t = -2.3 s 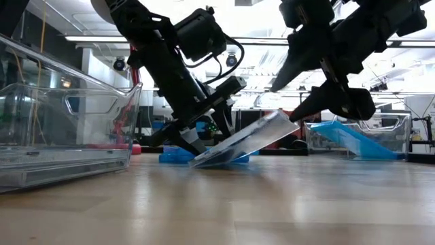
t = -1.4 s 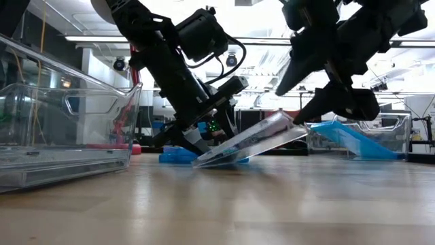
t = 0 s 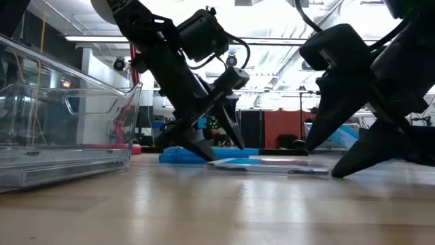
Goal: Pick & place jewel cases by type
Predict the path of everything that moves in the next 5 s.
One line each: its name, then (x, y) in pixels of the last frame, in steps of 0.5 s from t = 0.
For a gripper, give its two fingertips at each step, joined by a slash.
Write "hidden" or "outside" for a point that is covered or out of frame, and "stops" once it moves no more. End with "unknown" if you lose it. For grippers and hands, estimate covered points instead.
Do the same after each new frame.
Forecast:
clear CD jewel case with black insert: (272, 165) (273, 167) (276, 167) (284, 165) (301, 145) (307, 135) (310, 128) (312, 121) (313, 114) (312, 110) (309, 108)
robot's left gripper: (206, 183)/(232, 166) (205, 183)/(231, 165) (223, 174)/(247, 152) (242, 151)/(263, 123) (273, 96)/(287, 60) (271, 96)/(284, 59) (286, 65)/(293, 22) (290, 58)/(297, 15) (297, 43)/outside (305, 33)/outside (311, 28)/outside
robot's right gripper: (310, 159)/(336, 183) (303, 159)/(328, 181) (301, 156)/(325, 179) (308, 162)/(333, 184) (321, 166)/(346, 188) (323, 167)/(346, 188) (324, 168)/(344, 187) (321, 166)/(339, 183) (317, 163)/(333, 179) (305, 155)/(320, 171) (302, 152)/(317, 168)

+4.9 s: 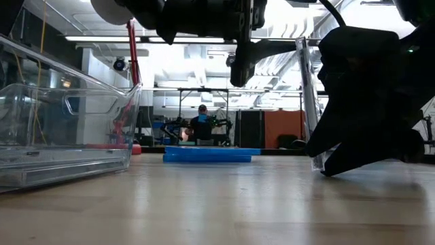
clear CD jewel case with black insert: (311, 107) (300, 115) stops
robot's left gripper: (311, 28)/outside (311, 33)/outside (312, 33)/outside (314, 25)/outside (316, 11)/outside outside (283, 38)/(293, 10) (275, 35)/(288, 8) (283, 24)/(298, 0) (292, 45)/(304, 28) (321, 24)/(335, 4)
robot's right gripper: (303, 153)/(317, 169) (291, 148)/(305, 164) (294, 152)/(307, 167) (295, 153)/(308, 168) stops

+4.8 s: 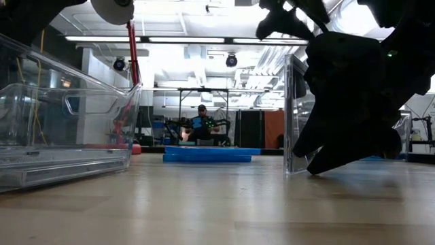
clear CD jewel case with black insert: (300, 115) (300, 115) (300, 115) (300, 115) (300, 115) (300, 116) (299, 118) (297, 124) (296, 125) (297, 125) (295, 122)
robot's left gripper: (311, 33)/(324, 13) (297, 45)/(312, 29) (303, 69)/(323, 51) (306, 72)/(325, 54) (306, 82)/(326, 66) (306, 87)/(325, 71) (311, 83)/(320, 76) (310, 85)/(311, 84) (308, 87)/(309, 85) (311, 85)/(312, 83) (313, 77)/(315, 75)
robot's right gripper: (297, 154)/(311, 170) (298, 154)/(311, 170) (298, 155)/(312, 171) (299, 156)/(312, 171) (299, 156)/(313, 171) (300, 157)/(313, 172) (301, 158)/(314, 173) (306, 158)/(318, 173) (341, 161)/(348, 179) (371, 163)/(372, 183) (363, 161)/(366, 180)

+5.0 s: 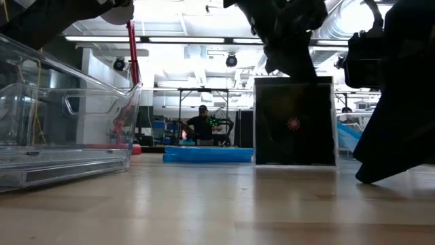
clear CD jewel case with black insert: (295, 122) (290, 112) (294, 66) (297, 20) hidden hidden hidden hidden hidden hidden hidden
robot's left gripper: (313, 77)/(315, 75) (307, 70)/(308, 68) (302, 31)/(303, 29) outside outside outside outside outside outside outside outside
robot's right gripper: (363, 161)/(366, 180) (360, 161)/(363, 179) (359, 161)/(362, 179) (357, 161)/(361, 179) (356, 160)/(361, 178) (354, 160)/(359, 177) stops

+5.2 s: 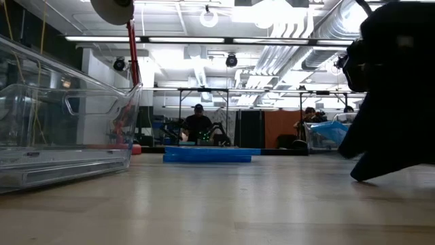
clear CD jewel case with black insert: hidden hidden hidden hidden hidden (33, 35) (35, 55) (35, 90) (42, 103) (43, 110) (46, 143)
robot's left gripper: outside outside outside outside outside outside (73, 5)/outside (57, 67)/(52, 62) (86, 78)/(81, 73) (99, 69)/(80, 47) (92, 68)/(69, 37)
robot's right gripper: (343, 154)/(354, 174) (313, 148)/(333, 171) (279, 129)/(299, 156) (275, 130)/(295, 155) (269, 130)/(289, 153) (273, 134)/(293, 157) (277, 139)/(297, 160) (282, 146)/(302, 164) (294, 149)/(313, 168) (301, 149)/(320, 168) (302, 149)/(320, 168)

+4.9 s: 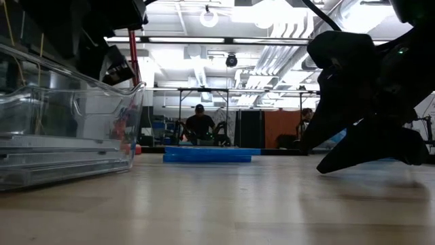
robot's left gripper: (92, 69)/(68, 39) (137, 37)/(125, 14) (164, 27)/(161, 15) (169, 20)/(169, 8) outside (145, 19)/(144, 10) (156, 67)/(158, 57) (171, 105)/(172, 92) (184, 108)/(188, 96) (183, 115)/(190, 107) (184, 128)/(191, 123)
robot's right gripper: (302, 149)/(320, 168) (302, 149)/(320, 167) (298, 144)/(316, 164) (304, 144)/(319, 166) (313, 105)/(324, 133) (275, 7)/(283, 33) (280, 10)/(289, 28) (274, 55)/(286, 69) (267, 91)/(280, 102) (265, 97)/(278, 107) (268, 101)/(281, 112)

